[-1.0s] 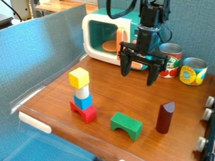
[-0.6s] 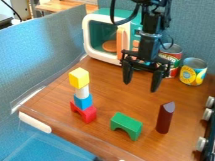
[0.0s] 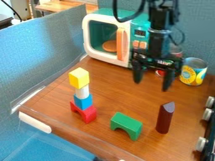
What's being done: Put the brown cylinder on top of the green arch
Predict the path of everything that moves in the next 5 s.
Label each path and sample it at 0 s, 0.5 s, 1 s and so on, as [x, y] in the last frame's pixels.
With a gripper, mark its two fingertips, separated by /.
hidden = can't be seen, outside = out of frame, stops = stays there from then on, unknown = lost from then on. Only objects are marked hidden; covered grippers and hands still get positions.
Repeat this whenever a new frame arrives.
brown cylinder: [165, 118] [165, 118] [165, 117] [164, 109] [160, 95] [143, 94] [126, 108] [123, 112] [124, 110] [125, 109] [127, 108]
black robot gripper: [137, 83]/[165, 91] [147, 103]/[171, 115] [147, 114]/[169, 125] [150, 109]/[168, 118] [148, 97]/[165, 102] [132, 95]/[150, 100] [115, 108]/[133, 113] [112, 112]/[129, 118] [113, 110]/[130, 116] [114, 109]/[130, 114] [116, 109]/[132, 114]

